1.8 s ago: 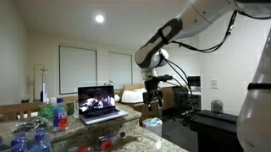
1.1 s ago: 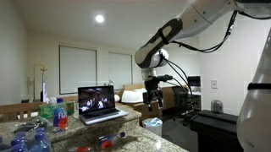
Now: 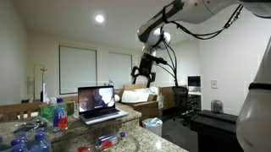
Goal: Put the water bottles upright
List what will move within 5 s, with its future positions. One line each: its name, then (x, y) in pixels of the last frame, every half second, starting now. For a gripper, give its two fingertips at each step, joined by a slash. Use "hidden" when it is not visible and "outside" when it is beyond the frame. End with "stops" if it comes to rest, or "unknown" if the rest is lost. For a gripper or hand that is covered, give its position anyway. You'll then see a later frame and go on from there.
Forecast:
gripper: (148, 89)/(134, 86) (147, 82)/(134, 78) (142, 84)/(129, 81) (134, 97)/(120, 95) (138, 110)/(123, 110) (133, 111)/(118, 109) (120, 126)/(107, 120) (123, 126)/(111, 119) (119, 123)/(110, 115) (122, 126)/(113, 119) (125, 131)/(116, 125)

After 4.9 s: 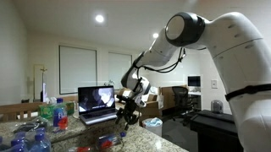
gripper: (125, 130)/(117, 124) (124, 133)/(116, 129) (128, 135)/(121, 132) (126, 139)/(119, 136) (125, 139)/(121, 137) (126, 138)/(124, 136) (124, 136)/(124, 135) (123, 134)/(122, 133) (123, 137)/(119, 133) (124, 135)/(116, 130) (122, 136)/(114, 132)

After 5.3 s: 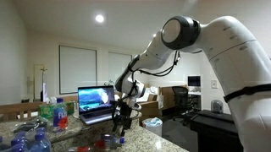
clear Fiji water bottle: (108, 142) (108, 142) (108, 142) (108, 142) (108, 142) (108, 142) (105, 142) (104, 142) (102, 141) (100, 141) (98, 141)
gripper: (122, 136)/(114, 132) (111, 135)/(108, 130) (108, 136)/(107, 130) (109, 135)/(111, 131) (112, 135)/(118, 131) (120, 138)/(128, 132) (116, 141)/(123, 134) (115, 144)/(122, 136) (113, 144)/(117, 138) (112, 144)/(114, 141) (112, 143)/(112, 142)

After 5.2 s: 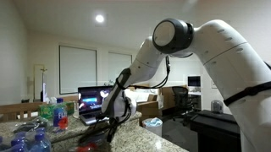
clear Fiji water bottle: (97, 141) (93, 140) (89, 138) (86, 137) (85, 137) stops
gripper: (110, 142)/(110, 141) (105, 134)/(105, 134) (105, 125)/(105, 124) (86, 125)/(87, 124) (91, 115)/(91, 115) (84, 121)/(89, 117) (83, 122)/(93, 115) (73, 130)/(84, 121) (71, 134)/(82, 125) (73, 132)/(83, 124) (71, 136)/(79, 130)

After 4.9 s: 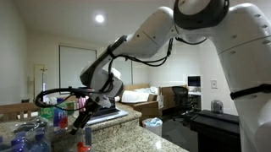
clear Fiji water bottle: (79, 150) (79, 150) (79, 150) (79, 150) (79, 150) (81, 150) (83, 150) (85, 150) hidden hidden hidden
gripper: (72, 134)/(81, 128) (64, 144)/(71, 137) (61, 147)/(68, 138) outside/(69, 144) outside/(69, 147) outside outside outside outside outside outside

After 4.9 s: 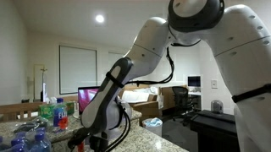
gripper: outside outside outside/(96, 146) outside/(92, 141) outside/(82, 150) outside outside outside outside outside outside

